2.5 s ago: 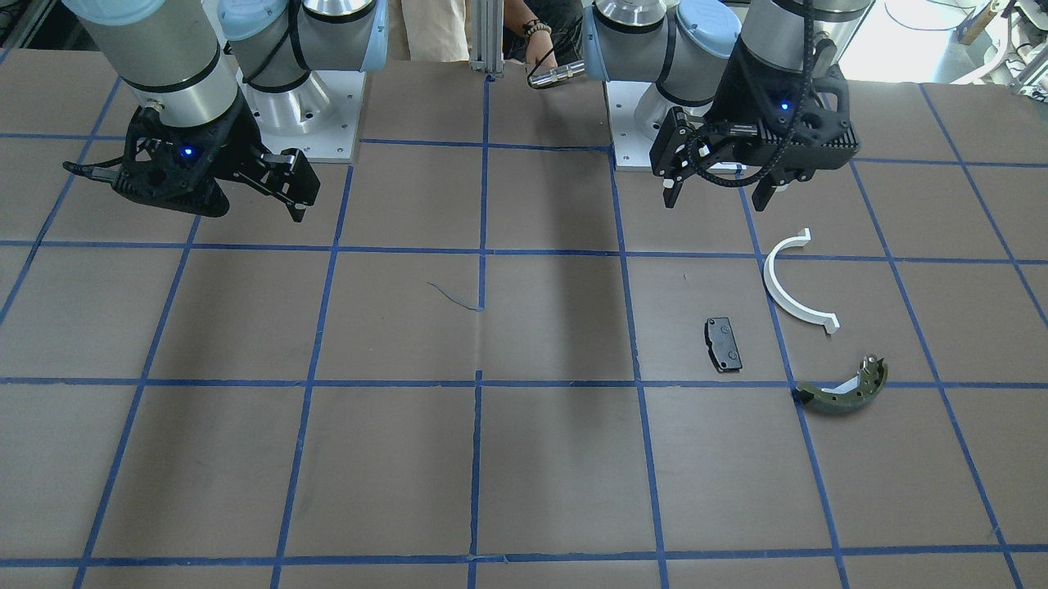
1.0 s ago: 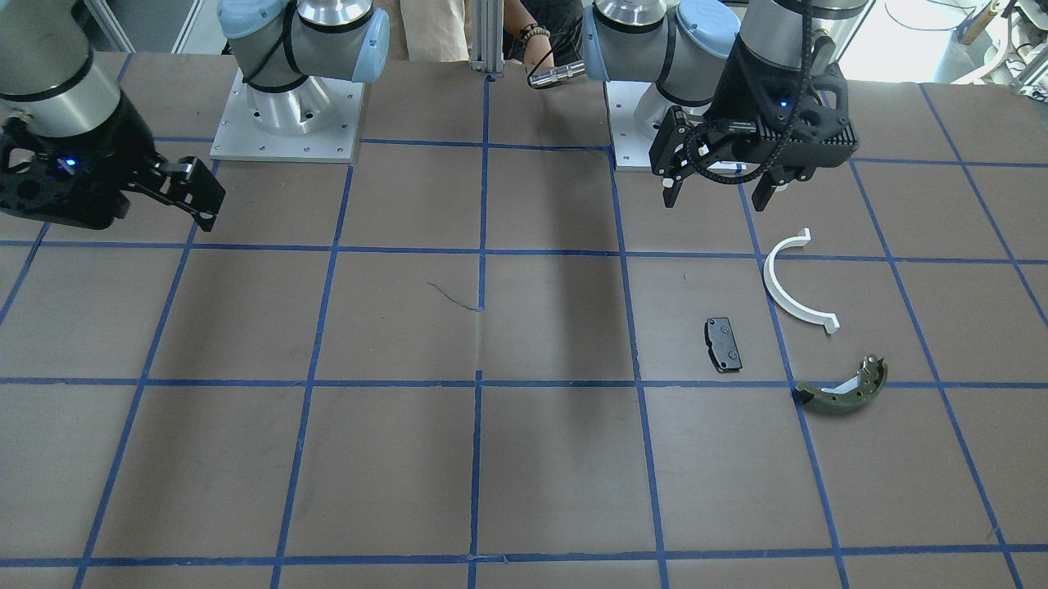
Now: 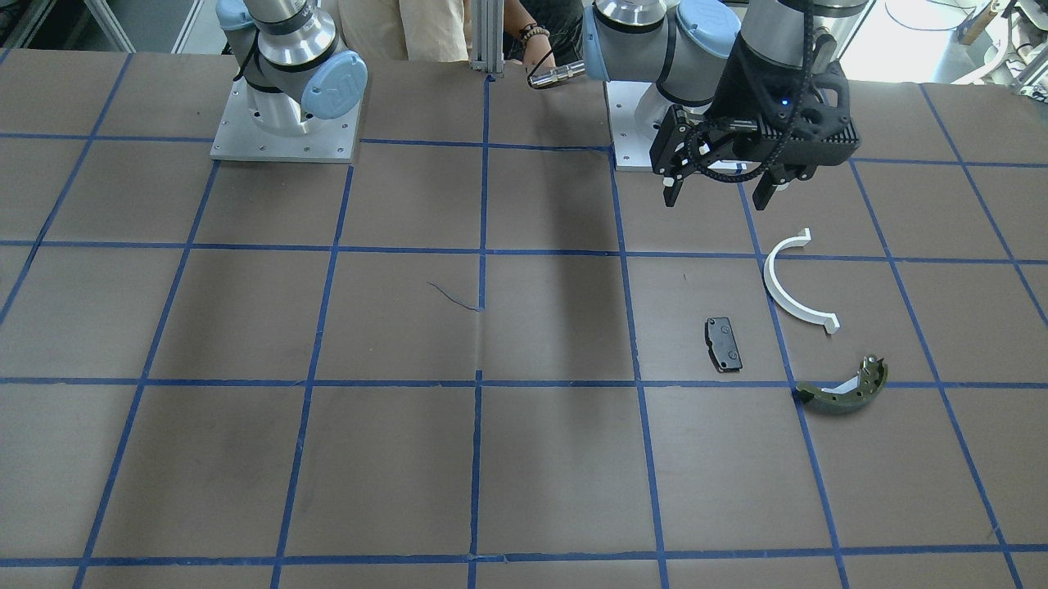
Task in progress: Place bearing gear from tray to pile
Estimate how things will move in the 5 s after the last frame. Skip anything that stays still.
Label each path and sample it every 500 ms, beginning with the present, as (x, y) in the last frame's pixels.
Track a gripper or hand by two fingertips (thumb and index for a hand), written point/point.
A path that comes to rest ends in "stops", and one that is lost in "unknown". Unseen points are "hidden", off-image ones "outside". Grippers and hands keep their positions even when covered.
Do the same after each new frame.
hand on the right: (542, 62)/(532, 72) (542, 62)/(531, 72) (542, 62)/(531, 72) (541, 63)/(530, 72) (540, 63)/(529, 72) (539, 63)/(530, 71) (541, 59)/(531, 67) (542, 55)/(531, 64) (540, 49)/(530, 61) (539, 43)/(528, 57) (539, 40)/(528, 56)
robot's right gripper: outside outside outside outside outside outside outside outside outside outside (61, 379)/(42, 381)

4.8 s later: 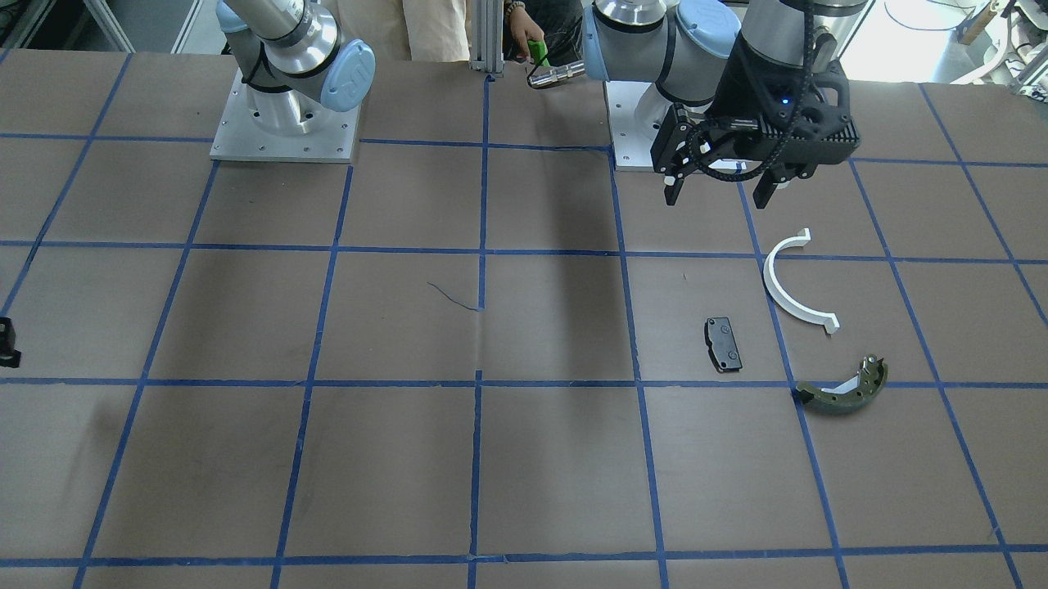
robot's left gripper: (753, 204)/(672, 201) (753, 204)/(672, 201) (754, 204)/(673, 201) (755, 204)/(674, 201) (755, 204)/(674, 201) (755, 204)/(674, 201) (751, 209)/(670, 207) (722, 240)/(648, 240) (628, 297)/(561, 299) (554, 328)/(496, 325) (529, 341)/(474, 338)
robot's right gripper: (6, 361)/outside (149, 394)/(131, 395) (332, 382)/(315, 380) (448, 355)/(432, 353) (491, 354)/(477, 353) (505, 352)/(469, 348) (448, 369)/(388, 363) (301, 379)/(238, 375) (140, 345)/(75, 351) (23, 303)/outside outside

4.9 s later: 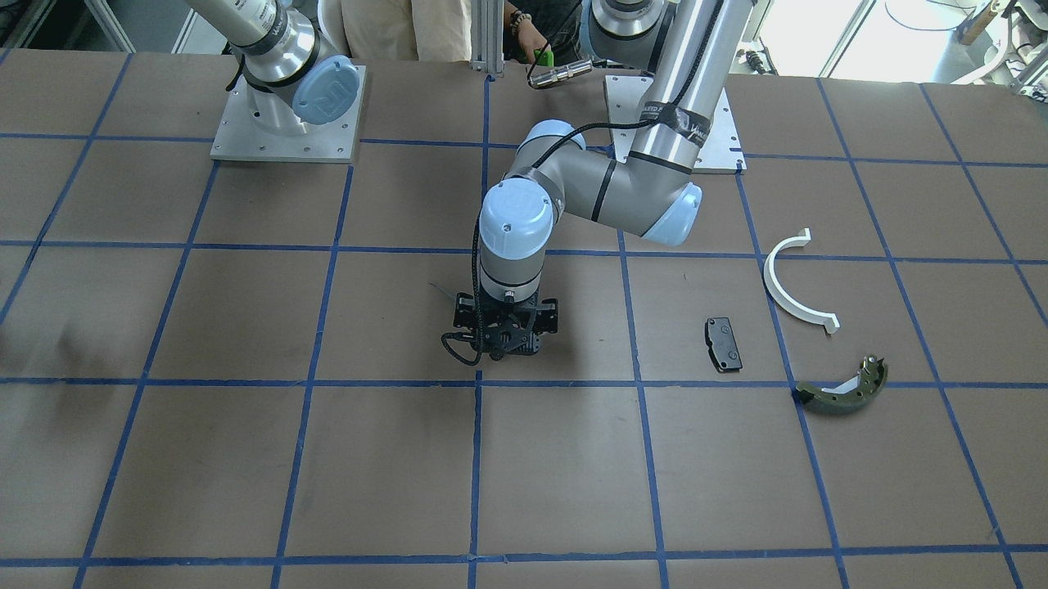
robot's left gripper: (531, 339)/(476, 335) (524, 351)/(468, 347) (517, 354)/(476, 351) (506, 352)/(491, 351) (592, 353)/(577, 355) (703, 336)/(688, 336) (760, 315)/(746, 315) (765, 309)/(743, 307) (783, 308)/(729, 305) (774, 295)/(713, 293) (776, 230)/(704, 230)
robot's right gripper: outside outside outside outside outside outside outside outside outside (162, 371)/(146, 372) (310, 383)/(294, 380)

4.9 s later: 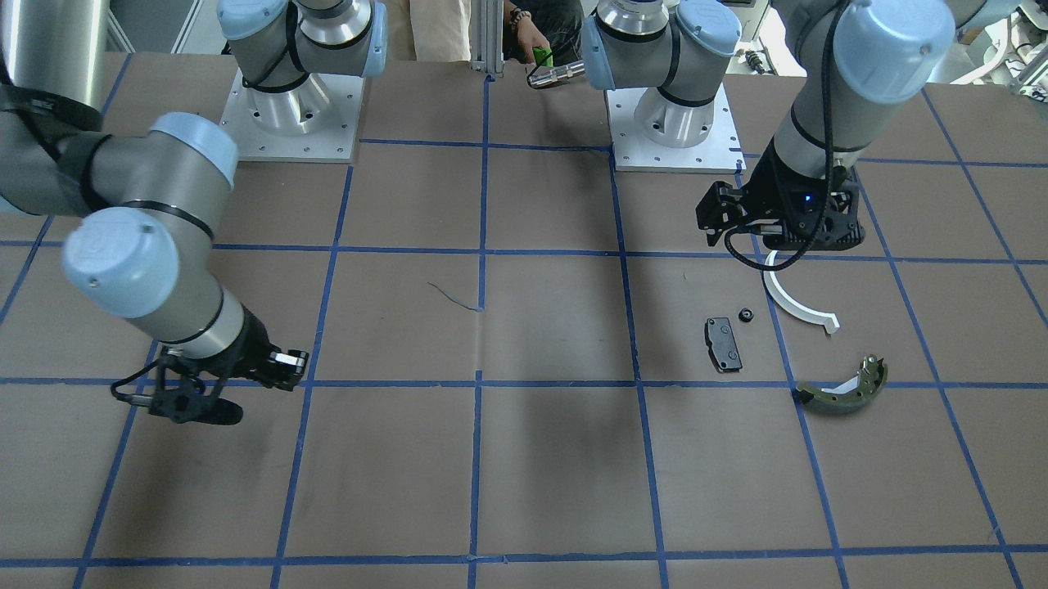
robot's left gripper: (779, 240)/(709, 240) (728, 189)/(651, 183) (721, 179)/(644, 172) (720, 180)/(643, 173) (713, 214)/(640, 209) (638, 304)/(572, 299) (555, 346)/(496, 340) (529, 360)/(476, 355) (518, 363)/(485, 359) (510, 365)/(495, 364) (582, 359)/(566, 360)
robot's right gripper: (289, 382)/(273, 380) (408, 375)/(394, 372) (492, 362)/(479, 358) (525, 361)/(493, 352) (484, 370)/(427, 355) (350, 346)/(286, 333) (285, 257)/(215, 242) (275, 231)/(204, 215) (287, 222)/(212, 209) (287, 217)/(211, 206) (281, 217)/(205, 204)

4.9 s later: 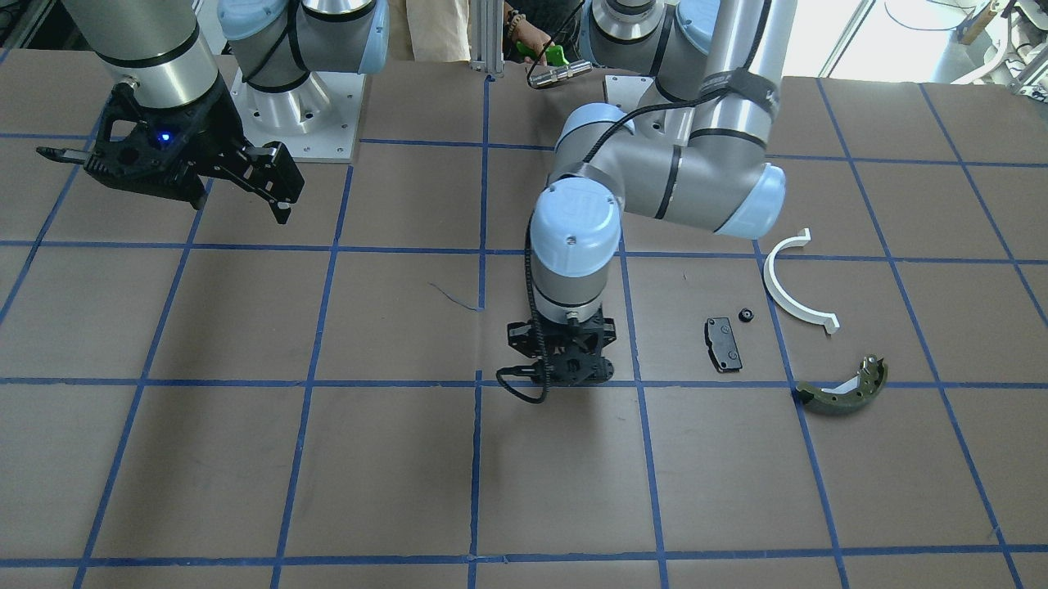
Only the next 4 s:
robot's left gripper: (565, 362)/(549, 363) (679, 337)/(663, 337) (770, 329)/(754, 328) (767, 336)/(752, 335) (772, 337)/(744, 334) (792, 334)/(735, 329) (770, 310)/(704, 305) (736, 238)/(654, 234) (728, 222)/(646, 218)

